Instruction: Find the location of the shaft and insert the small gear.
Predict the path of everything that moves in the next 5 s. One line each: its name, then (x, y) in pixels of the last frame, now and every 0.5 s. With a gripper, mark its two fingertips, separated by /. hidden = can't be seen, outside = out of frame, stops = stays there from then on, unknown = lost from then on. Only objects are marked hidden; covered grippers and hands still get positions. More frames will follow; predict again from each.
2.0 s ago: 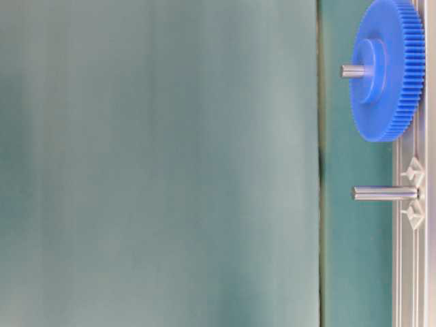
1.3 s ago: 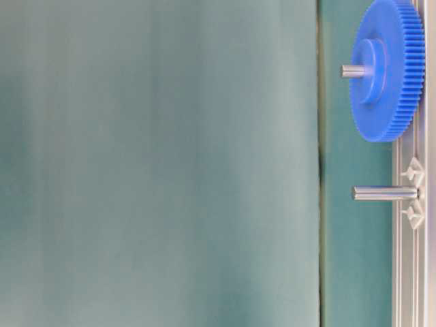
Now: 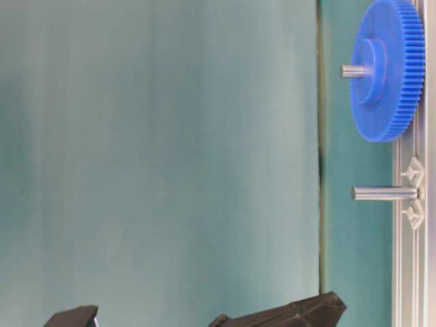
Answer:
black robot gripper: (344, 306)/(337, 296) (383, 286)/(377, 276) (408, 275)/(403, 266) (424, 270)/(422, 261) (435, 263)/(435, 255) (435, 253)/(435, 245) (435, 251)/(435, 242) (435, 256)/(435, 237) (435, 264)/(435, 232) (435, 265)/(435, 233) (435, 251)/(435, 230)

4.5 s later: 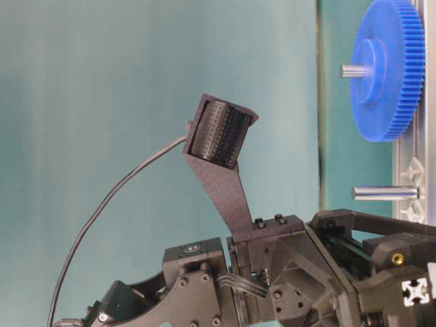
black robot gripper: (435, 266)/(435, 233) (435, 251)/(435, 230) (435, 252)/(435, 230) (435, 258)/(435, 232) (435, 258)/(435, 232) (435, 258)/(435, 232) (435, 256)/(435, 236) (435, 258)/(435, 241) (435, 258)/(435, 241) (435, 278)/(435, 258) (415, 269)/(398, 246)

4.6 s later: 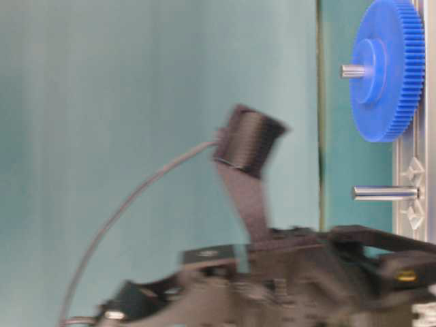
small blue gear: hidden (400, 248) (365, 233) (306, 209) (286, 193) (318, 188) (333, 189) (348, 190) (353, 191) (352, 193) (351, 194)
black robot gripper: (435, 283)/(435, 262) (410, 266)/(390, 243) (363, 243)/(340, 222) (302, 217)/(288, 200) (281, 199)/(270, 185) (314, 192)/(300, 180) (330, 194)/(314, 181) (346, 195)/(328, 183) (351, 196)/(333, 184) stops

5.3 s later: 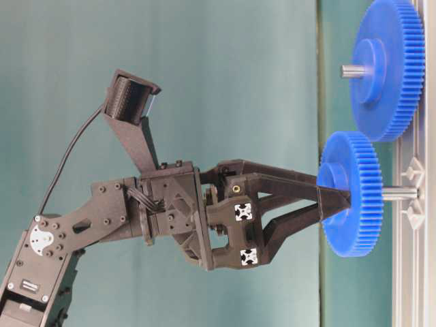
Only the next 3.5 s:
small blue gear: (351, 194) (352, 194) (351, 193) (388, 193) (401, 193) stops
black robot gripper: (349, 199)/(332, 187) (351, 199)/(333, 187) (342, 196)/(314, 183) (325, 189)/(300, 177) (319, 191)/(295, 179) (313, 194)/(290, 181) (300, 199)/(279, 185) (290, 197)/(271, 185)

